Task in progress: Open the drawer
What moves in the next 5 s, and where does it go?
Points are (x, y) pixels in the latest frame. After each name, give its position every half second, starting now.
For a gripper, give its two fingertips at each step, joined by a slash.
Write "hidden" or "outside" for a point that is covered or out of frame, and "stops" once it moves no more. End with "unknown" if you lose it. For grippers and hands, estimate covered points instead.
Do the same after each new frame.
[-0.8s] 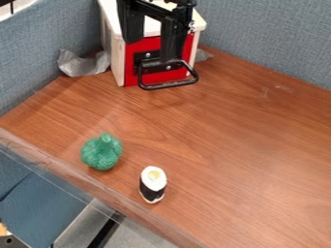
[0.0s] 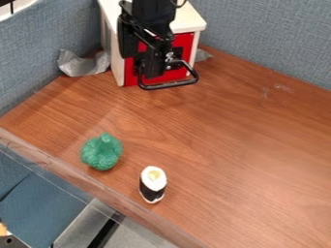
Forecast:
red-fronted wooden drawer: (149, 46) (149, 46) (149, 46) (149, 46) (149, 46) (153, 53) (161, 64) (167, 73) (170, 78) (172, 81) (173, 83)
black robot gripper: (128, 56)/(153, 77) (143, 60)/(163, 82) (158, 64)/(174, 86) (164, 68)/(177, 90) (170, 78)/(176, 90) (178, 90)/(182, 100) (192, 103)/(194, 111) (200, 112)/(203, 120) (202, 119)/(205, 128) (208, 124)/(211, 133) (210, 115)/(218, 129)

